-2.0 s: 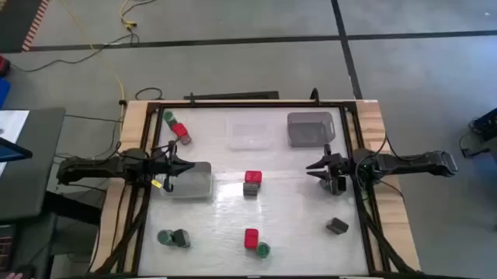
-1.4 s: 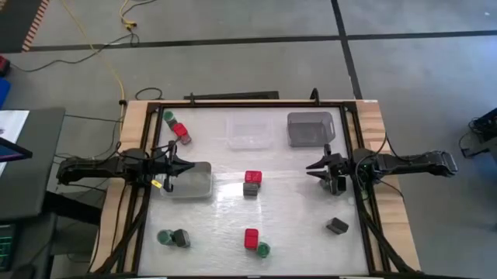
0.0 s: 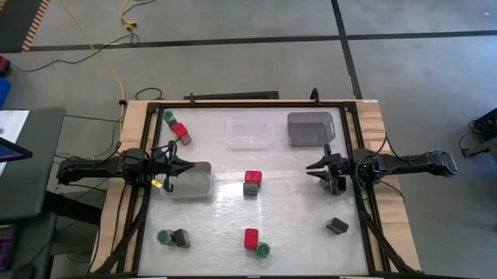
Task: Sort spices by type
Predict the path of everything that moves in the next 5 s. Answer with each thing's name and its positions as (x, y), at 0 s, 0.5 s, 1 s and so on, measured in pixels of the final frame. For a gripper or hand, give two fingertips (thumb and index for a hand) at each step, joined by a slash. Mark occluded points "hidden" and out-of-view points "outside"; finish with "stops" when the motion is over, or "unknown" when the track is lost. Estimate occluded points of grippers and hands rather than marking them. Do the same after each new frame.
robot's right gripper: (307, 174)/(306, 168) (307, 174)/(306, 168) (307, 174)/(306, 168) (307, 173)/(306, 167) (308, 167)/(307, 161) (312, 151)/(313, 144) (307, 147)/(310, 134) (283, 148)/(286, 135) (257, 162)/(260, 148) (249, 180)/(250, 167) (249, 184)/(251, 171)

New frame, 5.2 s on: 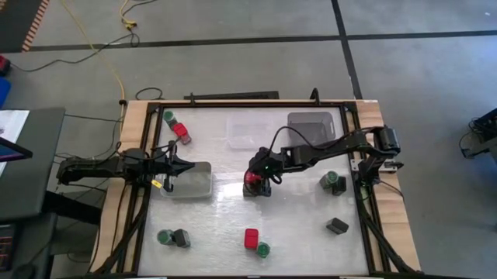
robot's right gripper: (249, 183)/(251, 170) (249, 178)/(251, 166) (249, 181)/(251, 168) (247, 179)/(249, 167) (247, 179)/(249, 166) (246, 178)/(248, 166) (243, 177)/(247, 160) (244, 177)/(247, 159) (245, 180)/(248, 163) (250, 182)/(253, 166) (250, 180)/(253, 167)

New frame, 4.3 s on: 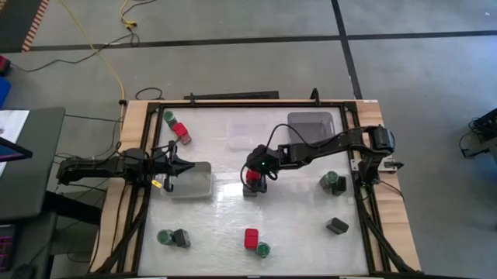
robot's right gripper: (246, 182)/(249, 165) (251, 181)/(254, 167) (248, 177)/(250, 166) (250, 172)/(252, 165) (249, 170)/(252, 158) (248, 174)/(251, 162) (247, 169)/(250, 157) (246, 171)/(251, 156) (248, 172)/(252, 157) stops

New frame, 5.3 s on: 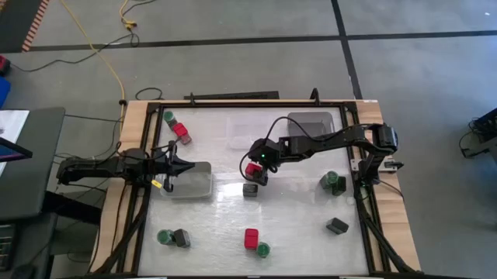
red-lidded square spice jar: (253, 173) (254, 174) (255, 174) (254, 172) (253, 175) (254, 173) (254, 156) (255, 136) (258, 122) (260, 123) (259, 127)
robot's right gripper: (249, 175)/(254, 160) (251, 176)/(255, 161) (253, 175)/(258, 161) (246, 169)/(252, 154) (248, 179)/(252, 163) (249, 176)/(254, 163) (252, 175)/(256, 165) (247, 154)/(249, 142) (258, 123)/(259, 113) (258, 131)/(257, 121) (258, 133)/(258, 124)

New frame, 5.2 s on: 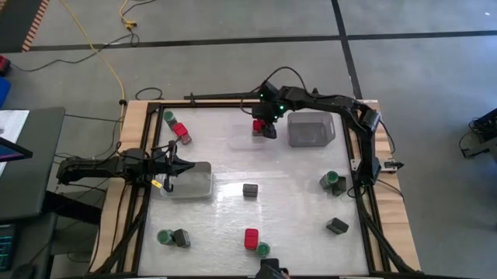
hand on the right: (276, 277)/(283, 272) (276, 277)/(282, 269) (276, 277)/(282, 267) (277, 277)/(282, 264) (279, 277)/(285, 264) (280, 277)/(287, 264) (282, 277)/(289, 264) (281, 277)/(289, 263) (281, 277)/(289, 263) outside outside
robot's right gripper: (257, 132)/(256, 123) (257, 132)/(256, 123) (256, 131)/(256, 120) (257, 129)/(256, 118) (257, 129)/(258, 118) (258, 129)/(259, 118) (259, 128)/(260, 117) (259, 126)/(260, 115) (258, 121)/(261, 110) (249, 123)/(255, 114) (255, 137)/(264, 126)

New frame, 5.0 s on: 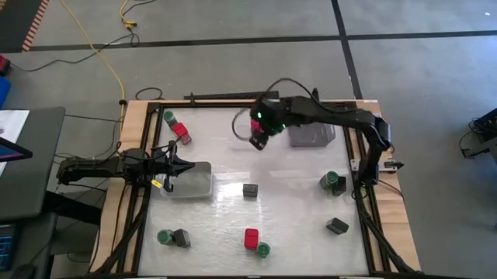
robot's left gripper: (195, 167)/(195, 167) (195, 165)/(195, 165) (193, 160)/(193, 160) (213, 156)/(213, 156) (227, 160)/(227, 160) (233, 151)/(235, 155) (234, 150)/(237, 158) (234, 171)/(232, 185) (209, 210)/(199, 223) (196, 235)/(185, 247) (193, 247)/(182, 258)
robot's right gripper: (255, 137)/(264, 126) (277, 168)/(290, 159) (285, 194)/(296, 184) (302, 197)/(312, 185) (317, 192)/(325, 180) (323, 192)/(330, 180) (323, 192)/(330, 179) (319, 194)/(327, 184) (311, 189)/(320, 183) stops

